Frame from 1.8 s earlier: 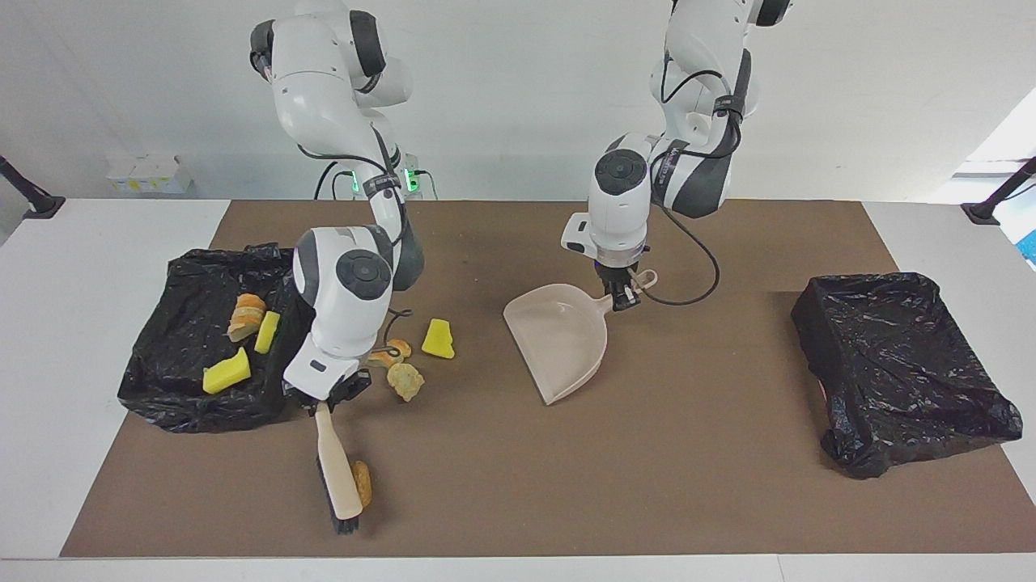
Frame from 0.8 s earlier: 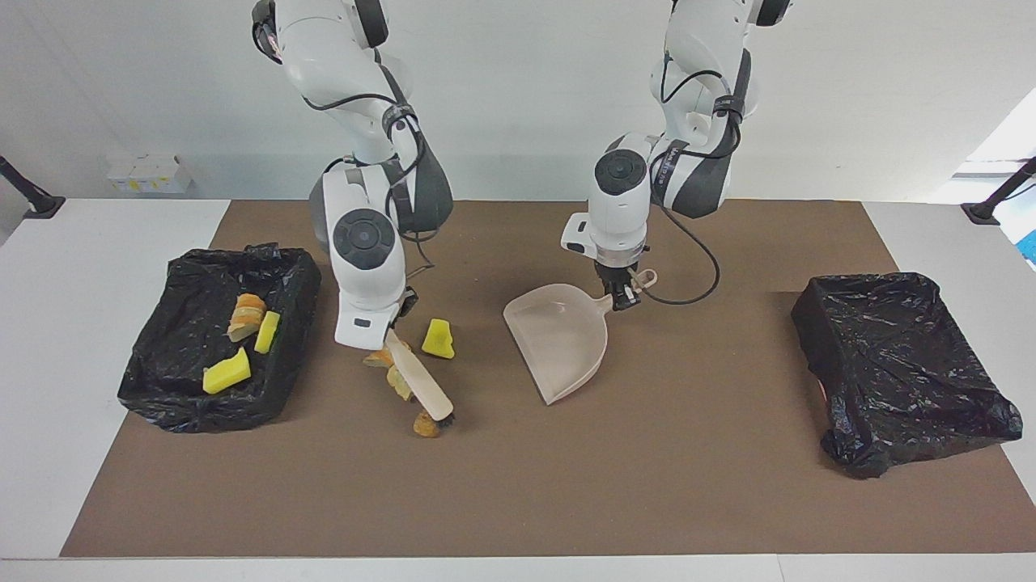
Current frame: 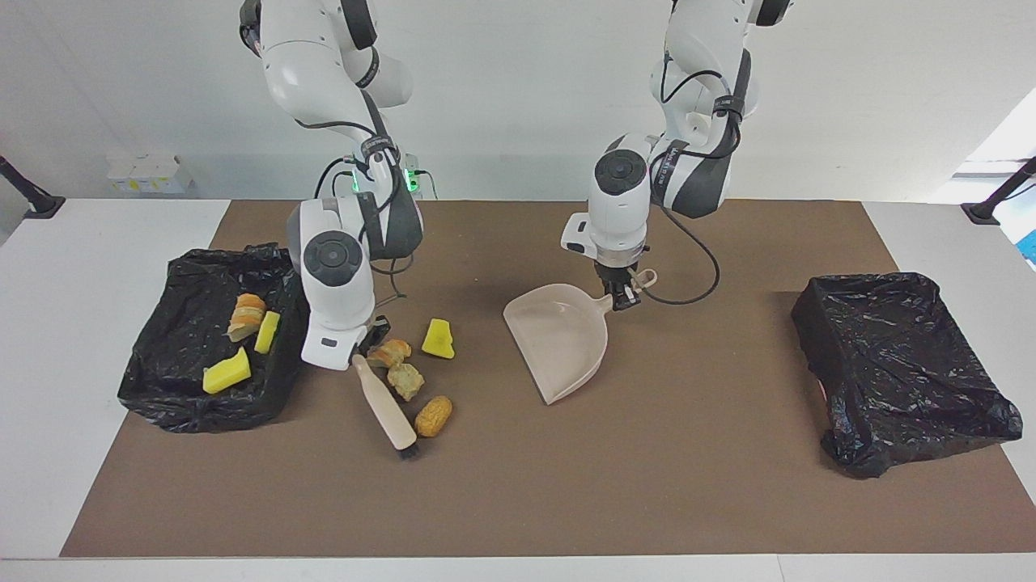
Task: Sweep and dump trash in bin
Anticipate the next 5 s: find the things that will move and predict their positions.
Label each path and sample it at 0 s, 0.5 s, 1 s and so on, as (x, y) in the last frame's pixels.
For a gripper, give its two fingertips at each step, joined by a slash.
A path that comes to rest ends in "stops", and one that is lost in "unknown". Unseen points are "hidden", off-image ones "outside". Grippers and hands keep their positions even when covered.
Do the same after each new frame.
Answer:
beige hand brush: (385, 406) (467, 378) (513, 345) (480, 329) (379, 335) (345, 333) (368, 325) (410, 321) (464, 314) (514, 303) (497, 303)
golden oval bread roll: (434, 415) (492, 383) (546, 355) (567, 338) (550, 342) (538, 344) (537, 342) (537, 340) (538, 339) (561, 336) (573, 335)
small croissant: (388, 354) (388, 354) (388, 354) (388, 354) (388, 354) (388, 354) (401, 349) (432, 342) (483, 338) (535, 331) (547, 328)
pale bread piece: (405, 380) (431, 361) (432, 360) (432, 360) (432, 360) (432, 360) (432, 360) (440, 363) (476, 371) (499, 369) (499, 369)
yellow sponge piece: (437, 339) (437, 333) (435, 328) (435, 327) (435, 327) (435, 327) (437, 326) (457, 319) (488, 315) (510, 308) (509, 320)
robot's right gripper: (350, 361)/(362, 355) (438, 331)/(449, 326) (491, 301)/(501, 295) (461, 275)/(472, 270) (365, 281)/(378, 280) (346, 284)/(358, 284) (371, 278)/(383, 279) (419, 276)/(430, 278) (476, 272)/(487, 273) (514, 258)/(525, 257) (493, 247)/(505, 246)

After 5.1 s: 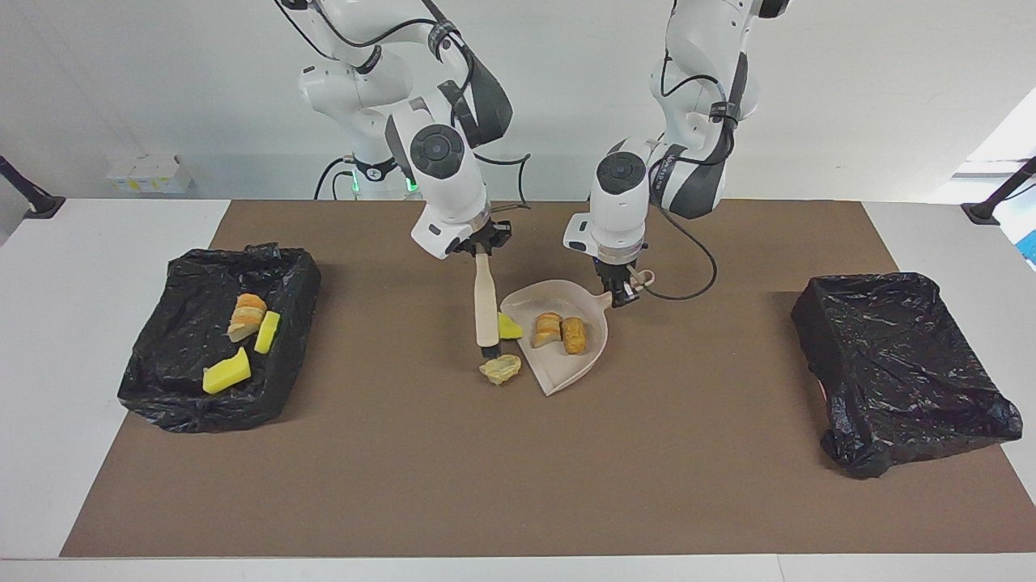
beige hand brush: (486, 304) (443, 343) (482, 336) (522, 316) (511, 304) (507, 281) (526, 258) (554, 253) stops
beige dustpan: (559, 330) (559, 330) (559, 330) (559, 330) (559, 330) (569, 324) (598, 313) (681, 310) (780, 323) (873, 330) (945, 331)
golden oval bread roll: (573, 335) (573, 335) (573, 335) (578, 330) (580, 328) (588, 325) (615, 317) (703, 315) (802, 326) (896, 328) (973, 328)
small croissant: (547, 328) (547, 328) (547, 328) (560, 317) (562, 312) (572, 307) (601, 297) (685, 295) (778, 307) (865, 310) (939, 312)
pale bread piece: (500, 370) (500, 370) (522, 368) (564, 361) (575, 359) (581, 354) (606, 345) (695, 345) (800, 358) (899, 361) (976, 362)
yellow sponge piece: (507, 327) (499, 334) (511, 335) (538, 320) (540, 318) (547, 311) (574, 297) (656, 294) (748, 306) (834, 312) (905, 314)
robot's left gripper: (609, 295)/(617, 306) (609, 295)/(617, 306) (610, 295)/(617, 306) (610, 294)/(618, 305) (610, 294)/(618, 305) (613, 294)/(619, 305) (656, 284)/(662, 296) (744, 280)/(751, 292) (848, 285)/(859, 298) (933, 283)/(949, 294) (1014, 280)/(1032, 291)
robot's right gripper: (476, 254)/(489, 252) (424, 296)/(436, 294) (451, 296)/(463, 293) (512, 264)/(523, 260) (493, 264)/(504, 261) (474, 230)/(486, 227) (512, 214)/(524, 212) (549, 210)/(560, 210) (549, 220)/(559, 220) (545, 223)/(567, 223) (524, 213)/(567, 215)

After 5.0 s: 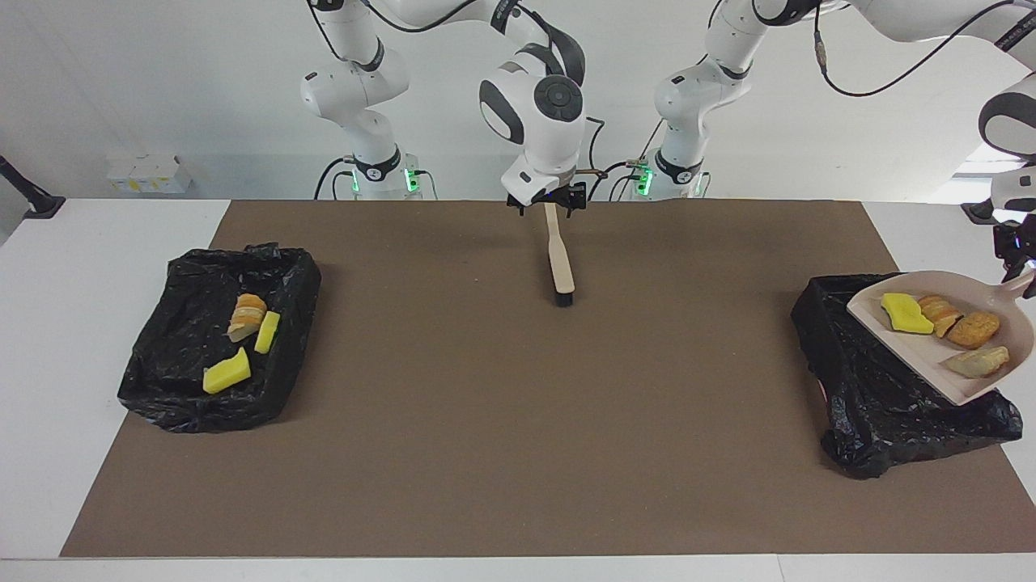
beige dustpan: (945, 331) (962, 327) (962, 321) (973, 311) (983, 303) (952, 310) (861, 337) (771, 375) (688, 403) (652, 411) (613, 420)
golden oval bread roll: (973, 328) (989, 328) (941, 333) (908, 350) (903, 354) (903, 354) hidden hidden (903, 354) stops
small croissant: (939, 312) (959, 309) (927, 309) (904, 320) (942, 380) (973, 422) stops
pale bread piece: (976, 362) (987, 362) (967, 362) (940, 387) (886, 350) (850, 317) hidden hidden (853, 317) stops
yellow sponge piece: (905, 314) (924, 310) (888, 308) (874, 310) (878, 309) (882, 307) hidden hidden (885, 306) stops
robot's left gripper: (1015, 280)/(1033, 291) outside outside outside outside outside (931, 284)/(945, 297) (798, 310)/(814, 320) (705, 333)/(722, 339) (641, 344)/(658, 345) (594, 349)/(610, 349)
robot's right gripper: (524, 213)/(566, 215) (466, 229)/(514, 229) (358, 246)/(412, 239) (271, 243)/(329, 237) (256, 232)/(314, 231) stops

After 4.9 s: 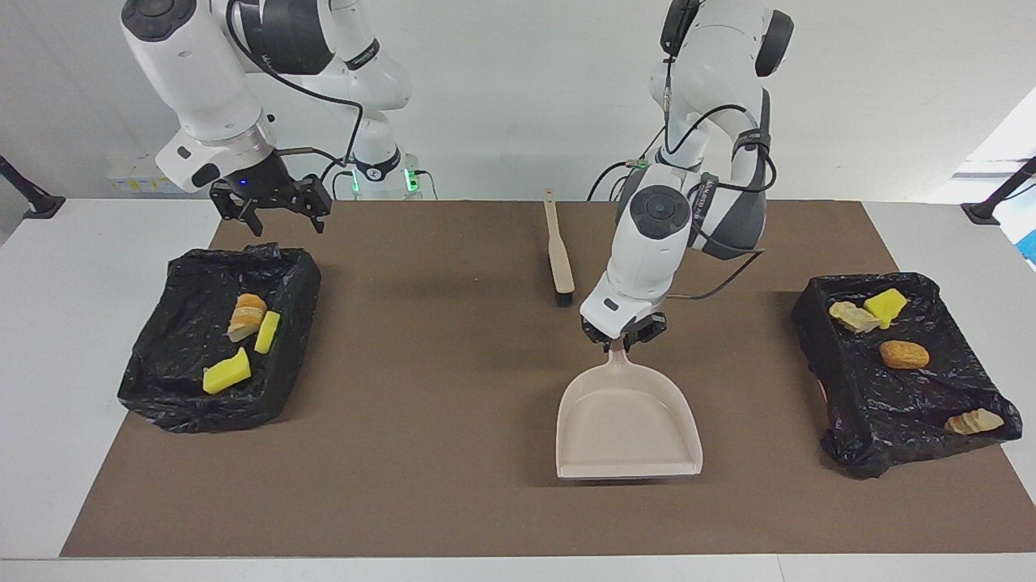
beige dustpan: (626, 417) (588, 424) stops
robot's left gripper: (609, 349)/(626, 349) (569, 361)/(585, 360) (565, 363)/(580, 362) (559, 362)/(586, 361) (558, 349)/(605, 347) (631, 314)/(684, 312) (735, 235)/(793, 236) (782, 199)/(841, 199) (806, 193)/(863, 194) (811, 195)/(871, 199) (811, 195)/(871, 199)

